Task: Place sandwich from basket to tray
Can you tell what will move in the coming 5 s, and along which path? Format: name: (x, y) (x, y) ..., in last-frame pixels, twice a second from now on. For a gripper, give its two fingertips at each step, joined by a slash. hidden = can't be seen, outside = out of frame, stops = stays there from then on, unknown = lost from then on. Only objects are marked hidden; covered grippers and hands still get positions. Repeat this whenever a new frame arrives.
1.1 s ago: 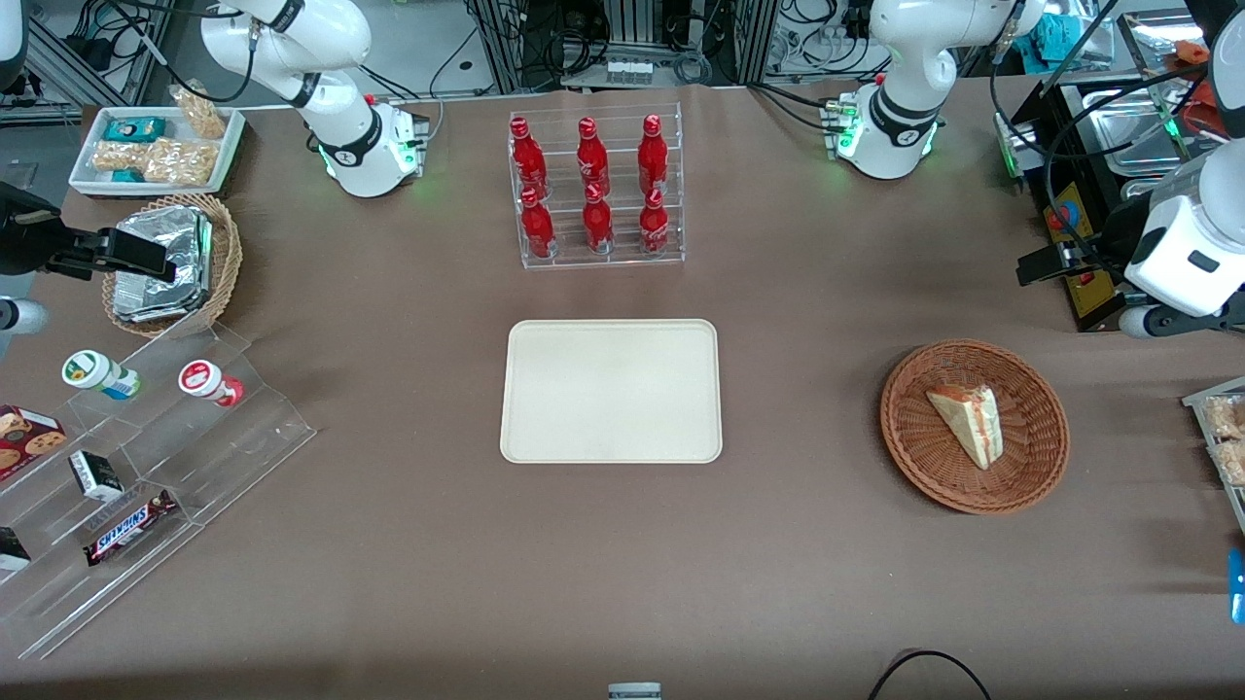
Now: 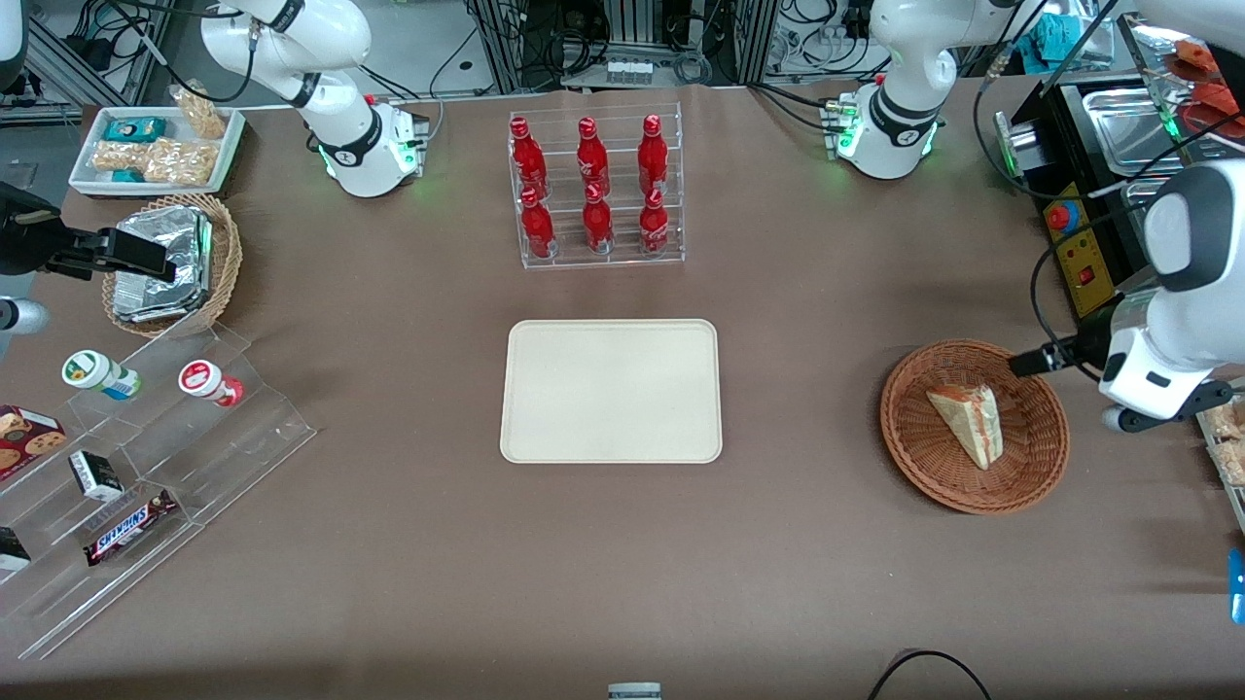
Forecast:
triangular sandwich: (971, 422) (971, 422) (971, 422) (969, 423) (934, 420) (839, 409) (737, 392) (645, 373) (624, 362) hidden (624, 362)
gripper: (1014, 364)/(1074, 344) (994, 403)/(1041, 377) (975, 416)/(1017, 388) (958, 428)/(997, 401) (950, 428)/(965, 415) (871, 405)/(880, 401) (721, 372)/(730, 370) (634, 354)/(644, 353) (613, 354)/(641, 351) (615, 377)/(669, 369) (755, 342)/(821, 325)

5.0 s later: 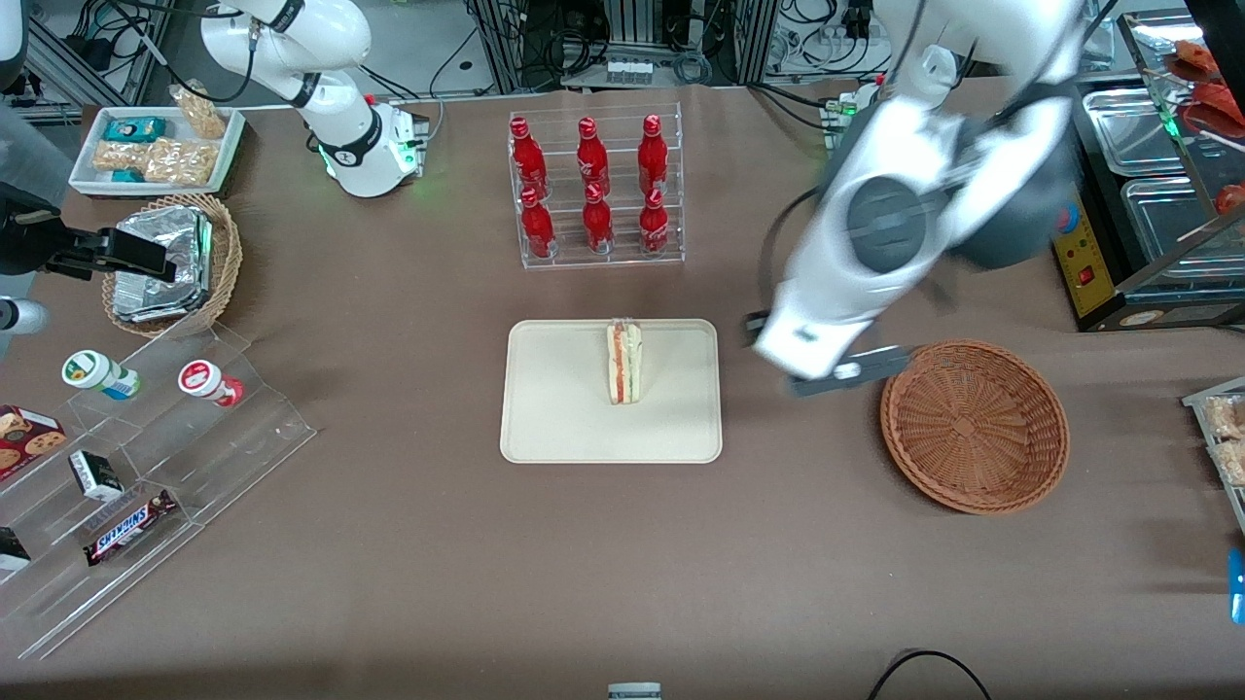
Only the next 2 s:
gripper: (767, 337)/(834, 320) (989, 251)/(1068, 241) (1033, 222)/(1117, 217) (1013, 218)/(1093, 210) (1016, 218)/(1095, 208)

